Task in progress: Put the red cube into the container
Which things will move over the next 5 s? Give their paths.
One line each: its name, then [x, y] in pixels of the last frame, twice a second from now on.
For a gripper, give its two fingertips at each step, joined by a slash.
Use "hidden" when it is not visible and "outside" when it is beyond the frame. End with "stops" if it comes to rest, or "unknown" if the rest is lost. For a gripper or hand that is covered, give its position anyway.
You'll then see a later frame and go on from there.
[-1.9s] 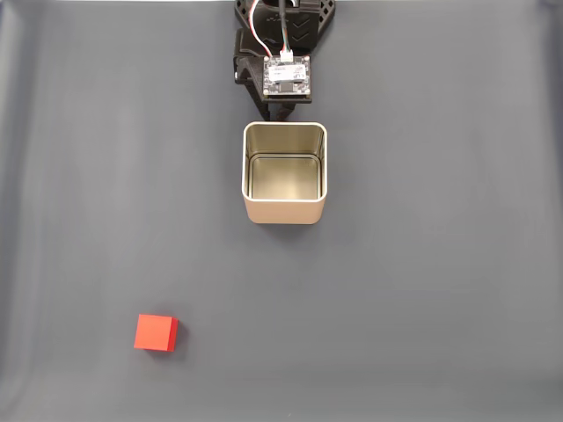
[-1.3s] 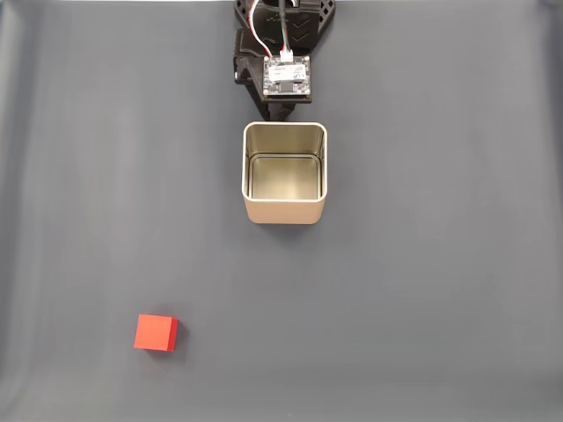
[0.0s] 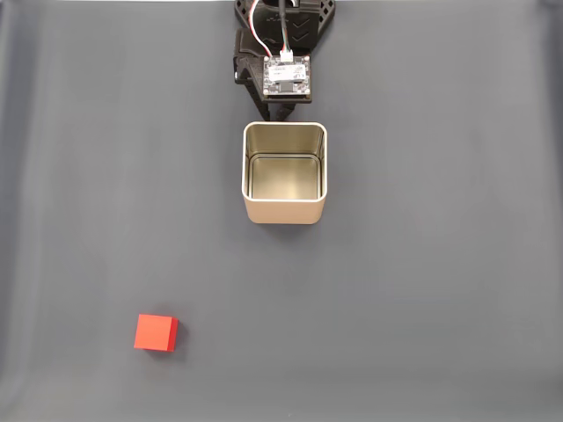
gripper: [269, 109]/[269, 109] [267, 109]/[268, 109] [238, 102]/[238, 102] [184, 101]/[184, 101] [127, 152]/[132, 155] [100, 244]/[135, 258] [101, 298]/[168, 314] [124, 330]/[193, 344] [132, 336]/[199, 351] [135, 339]/[175, 348] [136, 337]/[157, 342]

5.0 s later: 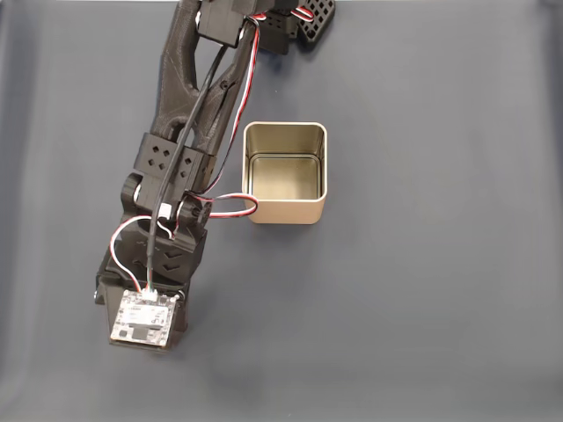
red cube: hidden [172, 301] [248, 216] [290, 159] [287, 159] [294, 180] [298, 193] stops
gripper: [136, 337]/[157, 342] [156, 303]/[179, 311] [261, 205]/[286, 207] [276, 170]/[300, 169] [265, 164]/[289, 164] [265, 165]/[297, 167] [265, 165]/[320, 168] [264, 167]/[327, 171] [200, 151]/[201, 151] [203, 126]/[203, 126] [267, 133]/[267, 133]

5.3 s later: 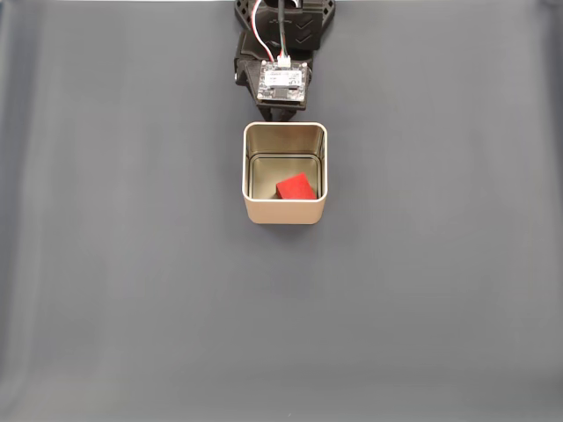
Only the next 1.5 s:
gripper: [274, 122]/[274, 122] [273, 111]/[273, 111] stops

